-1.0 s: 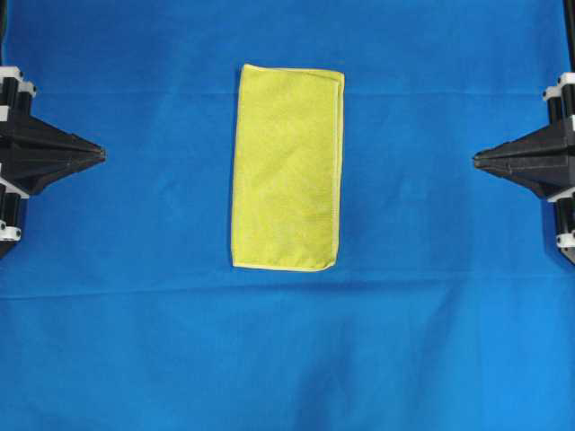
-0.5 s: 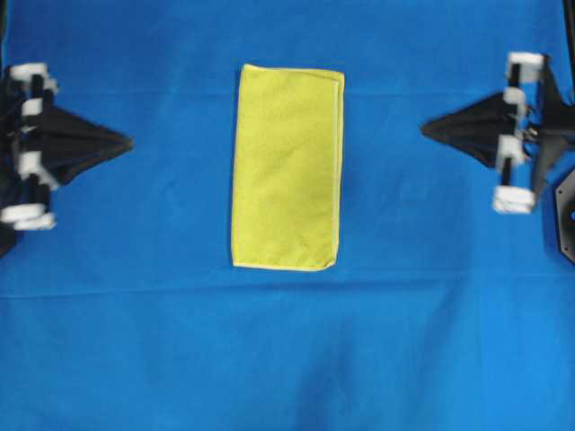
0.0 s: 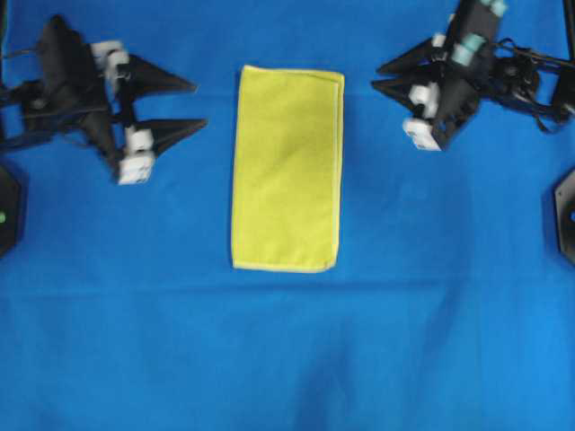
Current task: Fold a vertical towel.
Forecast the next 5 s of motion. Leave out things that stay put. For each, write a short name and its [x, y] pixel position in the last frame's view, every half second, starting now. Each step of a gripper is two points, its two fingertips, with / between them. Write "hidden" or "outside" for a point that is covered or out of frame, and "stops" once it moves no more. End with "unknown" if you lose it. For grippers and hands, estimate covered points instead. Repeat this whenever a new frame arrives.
yellow towel: [287, 168] [287, 166] [287, 164] [287, 162] [287, 159] [289, 133] [290, 127] [290, 135] [290, 153] [289, 171] [289, 172]
robot's left gripper: [197, 78]/[211, 126] [230, 60]/[252, 102] [243, 60]/[265, 98] [254, 74]/[258, 80] [255, 72]/[259, 78] [259, 39]/[263, 46] [257, 37]/[261, 44] [246, 88]/[250, 96] [249, 157]/[251, 166] [242, 184]/[243, 192] [243, 182]/[245, 198]
robot's right gripper: [367, 94]/[383, 55] [334, 93]/[354, 50] [326, 94]/[346, 54] [332, 88]/[340, 72] [331, 83]/[339, 67] [335, 56]/[344, 39] [334, 37]/[343, 20] [333, 85]/[340, 65] [339, 160]/[342, 140] [335, 185]/[337, 166] [331, 191]/[334, 169]

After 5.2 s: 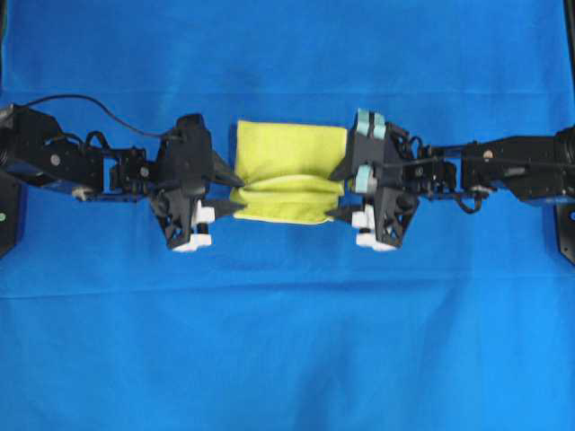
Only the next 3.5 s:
robot's left gripper: [242, 183]/[244, 212] [222, 198]/[220, 231] [165, 164]/[161, 205] [65, 135]/[60, 179] [41, 138]/[37, 179] [44, 141]/[41, 180] stops
robot's right gripper: [328, 223]/[332, 172] [337, 239]/[339, 191] [375, 210]/[373, 148] [482, 173]/[483, 104] [508, 182]/[511, 124] stops

